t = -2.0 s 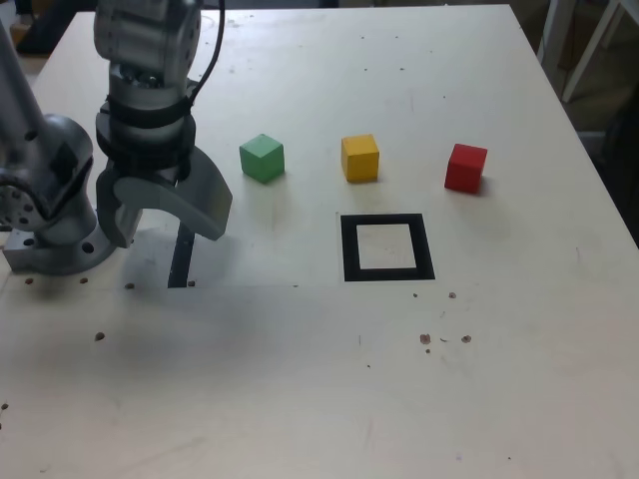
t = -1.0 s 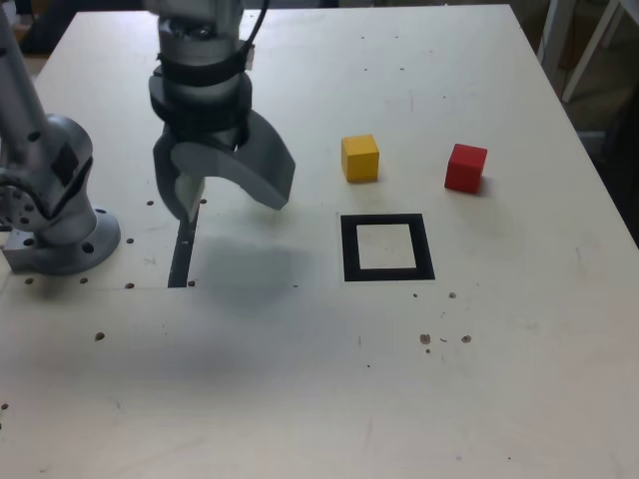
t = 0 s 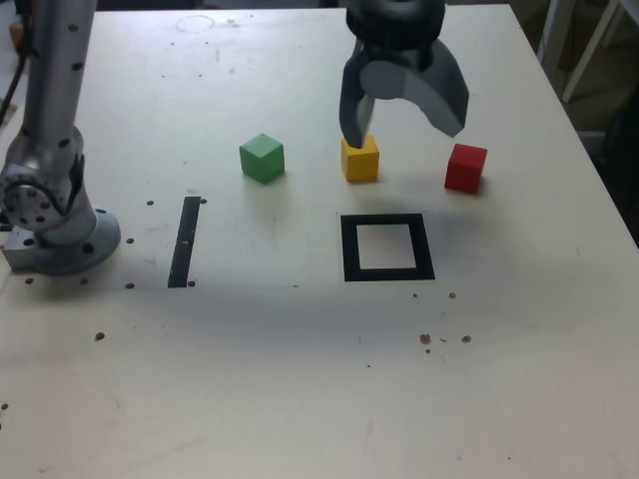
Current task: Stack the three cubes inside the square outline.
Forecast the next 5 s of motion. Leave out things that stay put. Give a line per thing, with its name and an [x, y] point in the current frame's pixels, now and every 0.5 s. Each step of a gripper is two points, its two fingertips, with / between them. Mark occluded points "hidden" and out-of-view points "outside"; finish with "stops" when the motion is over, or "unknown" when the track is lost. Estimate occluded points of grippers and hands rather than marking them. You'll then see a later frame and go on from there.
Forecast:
red cube: [466, 169] [466, 169] [466, 169] [466, 169] [466, 169] [456, 166] [434, 163] [400, 193] [388, 215] [381, 230] [379, 232]
gripper: [449, 156]/[363, 138] [502, 150]/[421, 134] [508, 168]/[432, 149] [508, 192]/[439, 172] [474, 190]/[442, 181] [463, 187]/[440, 180] [438, 175]/[414, 169] [405, 220]/[378, 215] [392, 244]/[365, 239] [435, 251]/[359, 239] [432, 236]/[348, 224]

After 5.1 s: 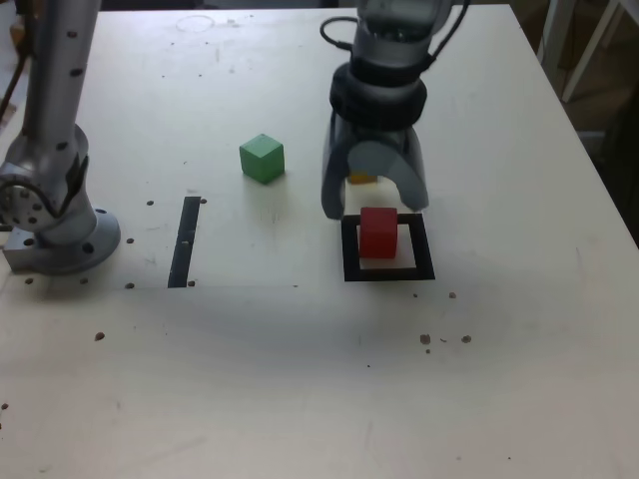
yellow cube: [360, 159] [360, 159] [360, 159] [360, 157] [357, 149] [357, 150] [367, 186] [376, 199] stops
gripper: [423, 218]/[340, 208] [395, 157]/[318, 150] [385, 177]/[333, 169] [355, 172]/[335, 169] [355, 172]/[335, 169] [361, 160]/[338, 157] [374, 204]/[348, 199] [384, 219]/[358, 213] [384, 214]/[359, 209] [434, 225]/[349, 205] [426, 203]/[339, 185]

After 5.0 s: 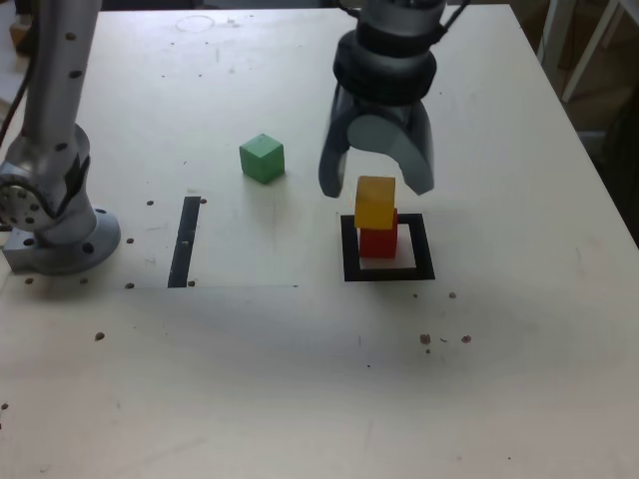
green cube: [262, 159] [262, 159] [262, 159] [262, 159] [262, 159] [265, 158] [292, 144] [319, 130] [346, 116] [360, 137] [373, 157]
gripper: [426, 203]/[339, 185] [337, 150]/[253, 139] [295, 119]/[224, 125] [293, 142]/[230, 147] [284, 171]/[239, 174] [264, 173]/[247, 174] [265, 172]/[248, 173] [311, 135]/[291, 134] [350, 135]/[327, 131] [376, 171]/[351, 166] [393, 189]/[352, 179]

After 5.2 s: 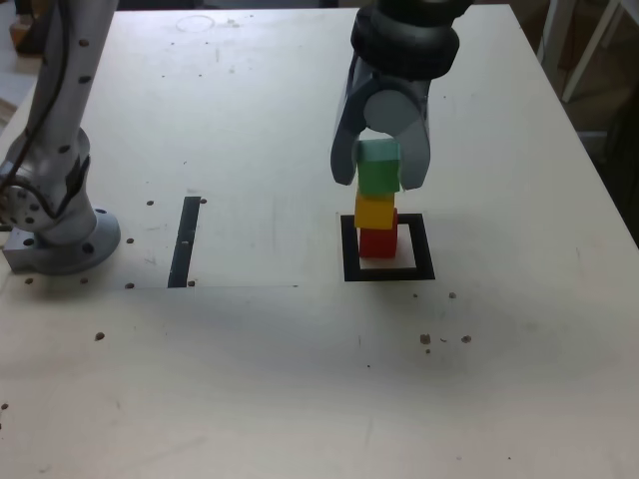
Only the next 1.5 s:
gripper: [439, 194]/[350, 173] [435, 188]/[344, 167] [335, 144]/[241, 127] [273, 194]/[183, 187]

